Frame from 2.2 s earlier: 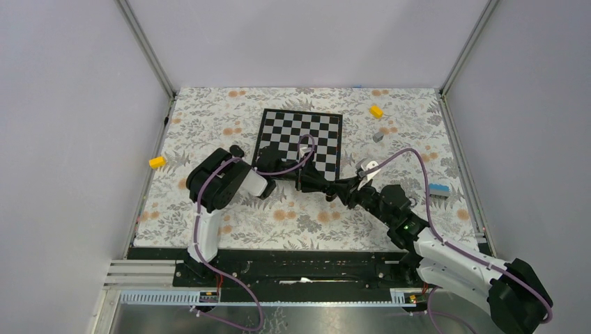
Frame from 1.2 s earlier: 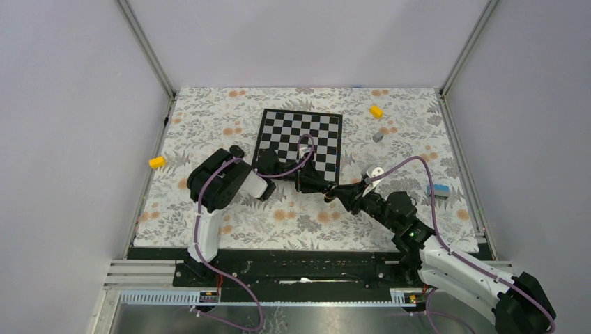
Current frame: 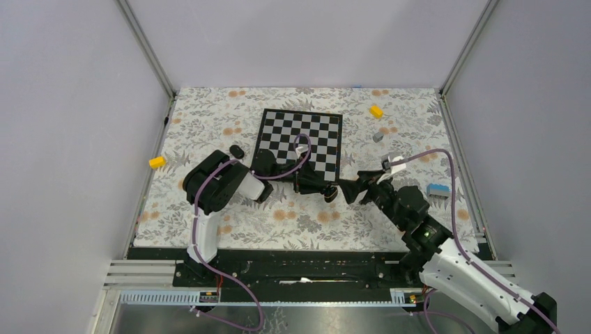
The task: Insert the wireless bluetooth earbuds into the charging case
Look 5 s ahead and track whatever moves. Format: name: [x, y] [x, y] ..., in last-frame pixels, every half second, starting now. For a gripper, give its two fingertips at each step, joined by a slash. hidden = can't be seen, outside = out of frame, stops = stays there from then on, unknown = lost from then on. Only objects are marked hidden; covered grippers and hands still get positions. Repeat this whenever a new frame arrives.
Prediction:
black charging case: [331, 193] [329, 181] [315, 195] [316, 183] [317, 180] [316, 184] stops
robot's left gripper: [327, 188]/[328, 184] [328, 177]/[330, 175] [314, 192]/[317, 191] [315, 179]/[318, 179] [316, 177]/[318, 177] [315, 181]/[318, 181] stops
robot's right gripper: [338, 179]/[357, 172] [364, 172]/[388, 178] [386, 184]/[402, 191] [392, 191]/[405, 197] [391, 191]/[400, 195] [388, 193]/[396, 197] [383, 194]/[387, 196] [369, 185]/[383, 192] [374, 197]/[384, 200] stops

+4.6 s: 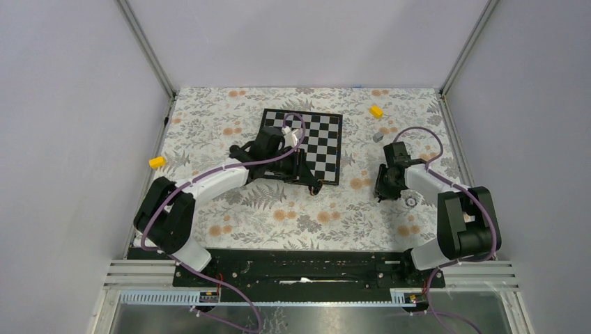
black charging case: [315, 187] [315, 187] [317, 187] [323, 184] [329, 181] [332, 180] stops
black earbud: [380, 199] [377, 196] [370, 191] [353, 186] [337, 180] hidden hidden hidden hidden hidden hidden
robot's left gripper: [315, 184]/[318, 184] [315, 183]/[318, 183] [316, 184]/[319, 183] [321, 184]/[323, 183] [328, 176]/[330, 175] [330, 176]/[332, 174] [332, 174]/[334, 171] stops
robot's right gripper: [375, 196]/[383, 198] [378, 196]/[381, 197] [368, 185]/[371, 186] [353, 176]/[356, 176] [335, 175]/[338, 174] [334, 170]/[337, 169] [336, 168]/[339, 166] [335, 168]/[339, 167] [333, 168]/[336, 167] [332, 170]/[335, 169] [329, 173]/[332, 171]

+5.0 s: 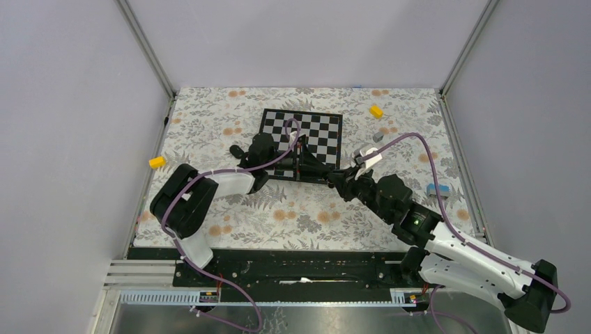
robot's left gripper: [330, 173]/[330, 169] [328, 172]/[328, 167] [328, 170]/[328, 166] [326, 168]/[326, 164] [326, 170]/[326, 166] [325, 171]/[326, 167] [322, 170]/[323, 166] stops
robot's right gripper: [329, 173]/[332, 172] [329, 176]/[332, 174] [328, 177]/[332, 174] [325, 180]/[339, 172] [327, 175]/[341, 167] [329, 167]/[337, 166] [326, 173]/[335, 172] [319, 177]/[327, 176] [318, 177]/[328, 176] [317, 175]/[324, 175] [320, 172]/[326, 172]

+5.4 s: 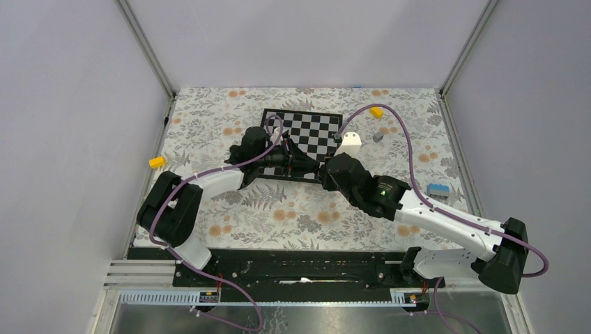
robot's right gripper: [322, 171]/[324, 171] [325, 171]/[326, 171] [335, 168]/[343, 168] [365, 191]/[375, 194] [361, 186]/[370, 189] [365, 182]/[373, 184] [372, 184]/[380, 186] [371, 179]/[378, 181] [365, 181]/[374, 184] [377, 181]/[387, 184] [374, 176]/[383, 179]

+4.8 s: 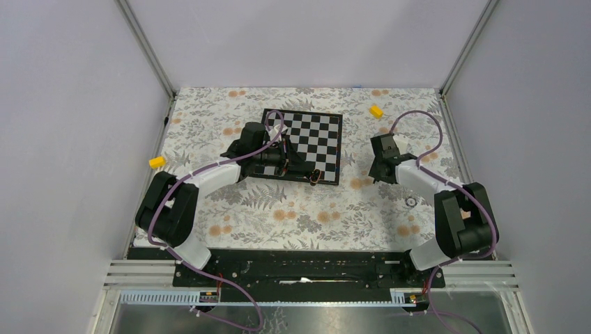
robot's left gripper: [311, 172]/[313, 169] [311, 172]/[313, 169] [311, 172]/[313, 169] [311, 172]/[313, 169] [311, 172]/[313, 169] [312, 172]/[313, 169] [316, 168]/[317, 164] [319, 164]/[320, 161] [319, 166]/[320, 163] [319, 165]/[320, 161] [320, 161]/[320, 157]
robot's right gripper: [376, 174]/[385, 177] [374, 177]/[381, 179] [372, 176]/[378, 178] [371, 177]/[378, 179] [372, 178]/[376, 179] [365, 172]/[369, 172] [351, 156]/[354, 155] [318, 166]/[321, 165] [323, 160]/[326, 158] stops

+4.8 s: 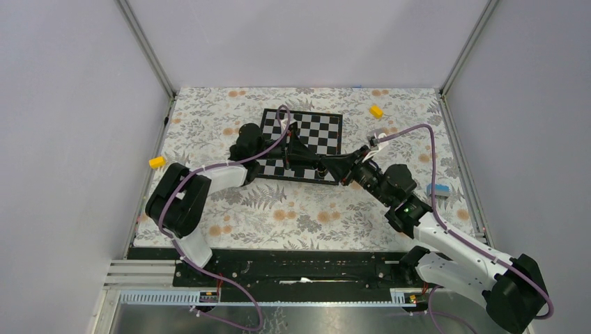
black charging case: [321, 168] [321, 167] [321, 166] [320, 165] [320, 164] [319, 164] [319, 163] [319, 162] [319, 162] [342, 174] [363, 185]
robot's left gripper: [320, 162]/[320, 158] [320, 160]/[320, 156] [319, 161]/[319, 157] [318, 159]/[318, 154] [318, 159]/[317, 154] [317, 159]/[317, 155] [316, 159]/[316, 155] [315, 157]/[315, 153] [316, 158]/[316, 154] [344, 176]/[345, 174] [364, 178]/[365, 176]
robot's right gripper: [322, 158]/[325, 157] [322, 159]/[324, 157] [324, 161]/[326, 159] [324, 162]/[327, 160] [320, 161]/[323, 160] [320, 163]/[323, 162] [320, 165]/[324, 163] [317, 169]/[328, 162] [333, 159]/[352, 156] [384, 160]/[404, 173] [412, 153]/[431, 171]

